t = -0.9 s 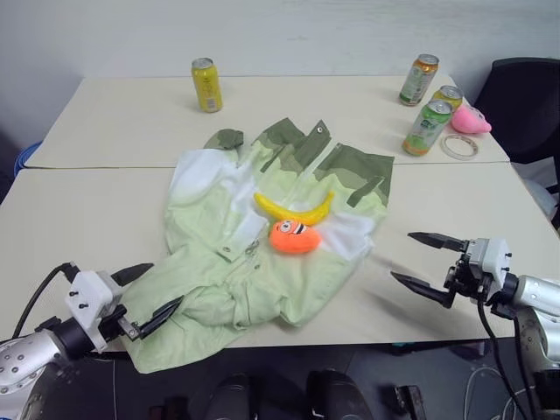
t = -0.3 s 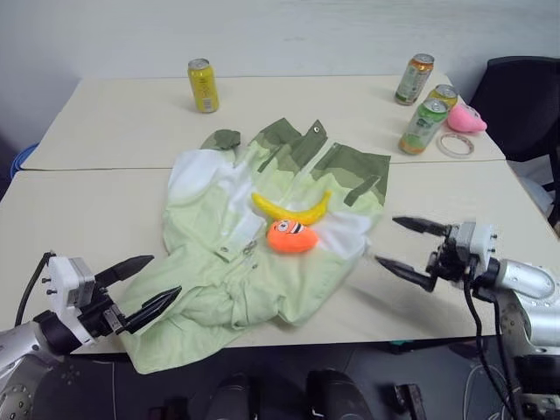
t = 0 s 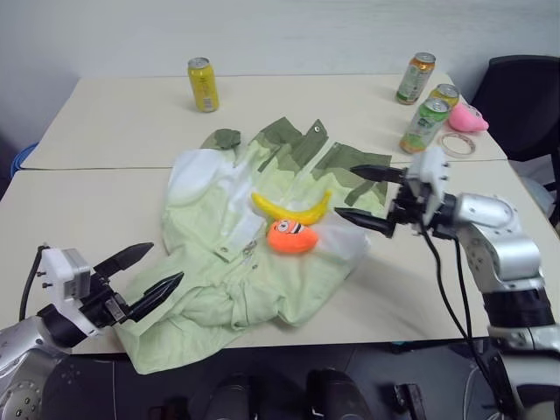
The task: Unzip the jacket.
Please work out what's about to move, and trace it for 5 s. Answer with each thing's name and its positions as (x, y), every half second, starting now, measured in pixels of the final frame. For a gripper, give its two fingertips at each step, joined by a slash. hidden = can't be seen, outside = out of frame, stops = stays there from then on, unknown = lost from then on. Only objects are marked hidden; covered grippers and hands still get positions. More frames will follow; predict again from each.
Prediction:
yellow banana: (294, 211) (322, 203) (393, 184) (464, 165) (471, 205) (472, 212) (477, 214) (483, 218) stops
green and white jacket: (258, 241) (258, 241) (258, 241) (258, 241) (258, 241) (258, 241) (276, 243) (297, 247) (309, 266) (313, 271) (313, 271)
orange plush carrot toy: (293, 236) (293, 236) (293, 236) (293, 236) (293, 236) (293, 236) (310, 246) (331, 257) (319, 288) (316, 293) (316, 293)
left gripper: (154, 244)/(184, 273) (178, 242)/(206, 272) (189, 245)/(215, 276) (200, 247)/(225, 280) (200, 243)/(226, 275) (207, 248)/(232, 282) (210, 248)/(236, 282) (213, 247)/(238, 281) (208, 252)/(230, 284) (220, 254)/(235, 289) (252, 262)/(264, 299)
right gripper: (349, 169)/(333, 209) (338, 187)/(334, 219) (401, 186)/(395, 206) (464, 185)/(457, 192) (463, 173)/(443, 200) (398, 172)/(385, 210) (398, 209)/(391, 237) (418, 254)/(415, 267) (423, 321)/(411, 345) (458, 283)/(466, 329) (328, 269)/(329, 305)

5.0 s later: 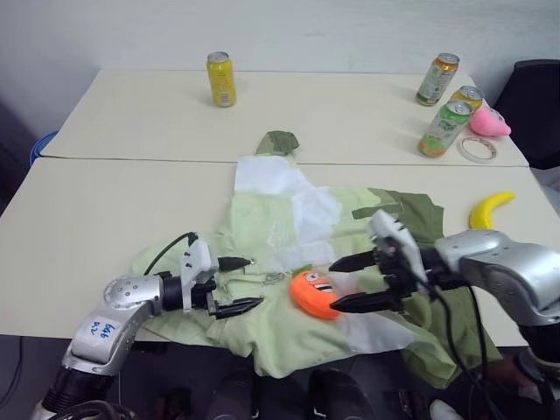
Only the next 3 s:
yellow banana: (483, 218) (483, 218) (475, 217) (478, 211) (477, 205) stops
green and white jacket: (313, 271) (313, 271) (313, 268) (312, 266) (309, 260) stops
orange plush carrot toy: (316, 293) (318, 298) (444, 275) (498, 254) (525, 222) (490, 208) (450, 188)
left gripper: (252, 262)/(264, 299) (251, 263)/(266, 299) (240, 270)/(253, 305) (232, 265)/(246, 300) (215, 254)/(229, 288) (202, 251)/(218, 283) (178, 255)/(195, 293)
right gripper: (328, 269)/(329, 305) (320, 283)/(317, 304) (447, 261)/(445, 272) (502, 244)/(500, 252) (528, 212)/(524, 223) (489, 205)/(475, 225) (414, 206)/(402, 254)

